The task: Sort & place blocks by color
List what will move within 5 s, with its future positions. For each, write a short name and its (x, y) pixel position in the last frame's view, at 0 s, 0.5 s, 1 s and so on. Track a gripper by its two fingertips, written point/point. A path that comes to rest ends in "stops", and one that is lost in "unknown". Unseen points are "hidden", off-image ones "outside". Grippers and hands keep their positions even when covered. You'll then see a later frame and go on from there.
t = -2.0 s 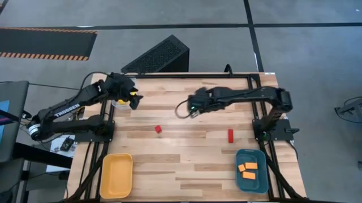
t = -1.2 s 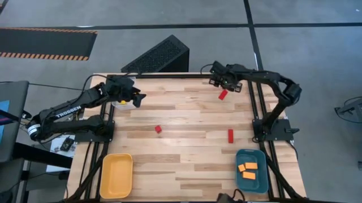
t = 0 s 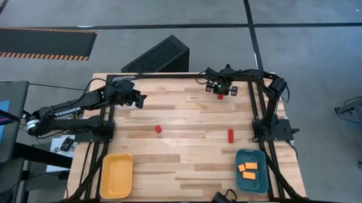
red wedge block: (221, 95) (184, 92) (169, 86) (170, 88) (171, 89) (171, 88) (170, 88) (170, 89) (160, 92) (138, 115) (122, 140)
robot's left gripper: (141, 92)/(146, 96) (145, 96)/(149, 100) (156, 91)/(157, 96) (163, 88)/(159, 90) (163, 88)/(155, 88) (165, 87)/(159, 88) (173, 88)/(168, 89) (169, 89)/(168, 89) (160, 84)/(160, 85) (141, 117)/(141, 117) (119, 139)/(119, 140)
robot's right gripper: (220, 94)/(224, 95) (182, 92)/(185, 92) (167, 86)/(166, 83) (170, 94)/(168, 88) (171, 92)/(169, 85) (171, 92)/(169, 85) (169, 93)/(167, 85) (170, 93)/(168, 85) (170, 89)/(166, 79) (167, 94)/(169, 89) (169, 103)/(175, 100)

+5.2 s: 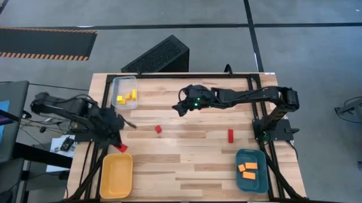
red wedge block: (120, 147) hidden hidden hidden hidden hidden (118, 167) stops
long red rectangular block: (231, 136) (231, 136) (231, 136) (231, 136) (231, 136) (231, 136) (231, 136) (231, 136) (220, 136) (206, 135) (182, 140)
robot's left gripper: (121, 145)/(121, 146) (120, 162)/(120, 163) (118, 167)/(118, 169) (118, 165)/(119, 170) (121, 165)/(122, 171) (146, 156)/(147, 162) (153, 143)/(154, 150) (158, 135)/(159, 140) (160, 129)/(161, 135) (154, 124)/(156, 130) (138, 117)/(141, 121)
robot's right gripper: (171, 106)/(177, 103) (194, 117)/(202, 112) (206, 119)/(213, 111) (211, 130)/(217, 122) (212, 131)/(218, 123) (195, 133)/(198, 124) (214, 128)/(221, 123) (227, 133)/(236, 130) (224, 136)/(233, 134) (210, 135)/(212, 134) (182, 136)/(183, 135)

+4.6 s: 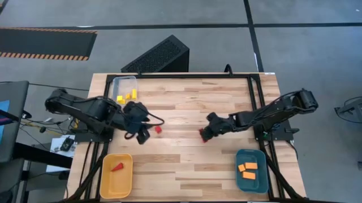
long red rectangular block: (203, 135) (177, 142) (150, 153) (139, 159) (134, 162) (132, 162) (133, 159) (133, 157) (133, 155) (129, 160) (123, 168)
robot's left gripper: (150, 121)/(153, 126) (138, 119)/(141, 123) (131, 132)/(134, 135) (125, 139)/(128, 142) (122, 144)/(124, 147) (122, 144)/(123, 148) (128, 145)/(125, 153) (131, 148)/(127, 157) (130, 149)/(128, 153) (131, 150)/(130, 152) (117, 162)/(116, 164)
robot's right gripper: (201, 134)/(203, 133) (175, 140)/(177, 138) (148, 152)/(149, 149) (136, 160)/(136, 157) (131, 163)/(131, 160) (129, 160)/(129, 158) (134, 164)/(133, 162) (131, 154)/(130, 153) (131, 153)/(130, 152) (131, 152)/(129, 150) (130, 142)/(132, 140)

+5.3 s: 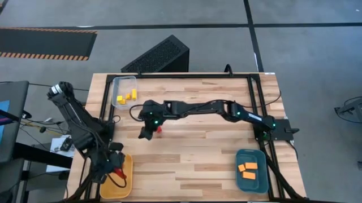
long red rectangular block: (119, 173) (118, 170) (124, 179) stops
red cube: (158, 129) (158, 129) (158, 129) (158, 129) (158, 128) (158, 126) (157, 123) (167, 127) (171, 127) (173, 121) (172, 121)
robot's left gripper: (117, 169)/(116, 171) (115, 168)/(114, 172) (121, 162)/(120, 169) (131, 130)/(133, 136) (133, 127)/(136, 132) (135, 125)/(138, 130) (134, 121)/(137, 125) (139, 119)/(142, 122) (152, 124)/(156, 125) (165, 124)/(172, 126) (171, 119)/(177, 121)
robot's right gripper: (137, 138)/(139, 135) (162, 118)/(164, 112) (156, 127)/(157, 118) (157, 132)/(156, 121) (160, 136)/(158, 126) (159, 133)/(160, 126) (157, 127)/(157, 124) (165, 130)/(165, 127) (170, 130)/(170, 125) (172, 123)/(173, 118) (172, 126)/(173, 120)

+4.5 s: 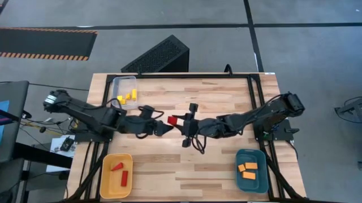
red cube: (173, 121) (172, 121) (172, 121) hidden hidden hidden hidden hidden (119, 180) (115, 179) (115, 179)
robot's left gripper: (165, 124)/(172, 126) (171, 119)/(177, 121) (172, 120)/(176, 122) (164, 125)/(167, 127) (132, 149)/(135, 151) (114, 173)/(117, 177) (115, 178)/(118, 182) (115, 177)/(117, 181) (112, 177)/(115, 184) (138, 140)/(141, 147) (156, 115)/(156, 116)
robot's right gripper: (172, 123)/(173, 118) (172, 126)/(173, 120) (170, 124)/(172, 118) (169, 123)/(172, 113) (177, 117)/(182, 106) (175, 113)/(180, 103) (171, 110)/(176, 100) (171, 113)/(175, 103) (171, 112)/(175, 102) (168, 128)/(168, 118) (196, 120)/(195, 119)

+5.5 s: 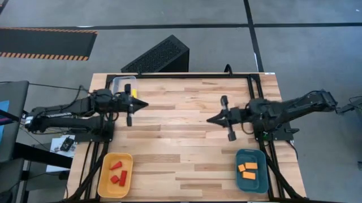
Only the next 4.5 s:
robot's left gripper: (149, 104)/(149, 104) (145, 104)/(145, 104) (141, 106)/(141, 106) (138, 108)/(138, 108) (140, 111)/(140, 111) (142, 118)/(142, 118) stops
robot's right gripper: (205, 123)/(205, 122) (220, 113)/(220, 113) (231, 114)/(231, 114) (233, 118)/(233, 118) (231, 119)/(231, 119) (230, 122)/(230, 122) (230, 123)/(230, 122) stops

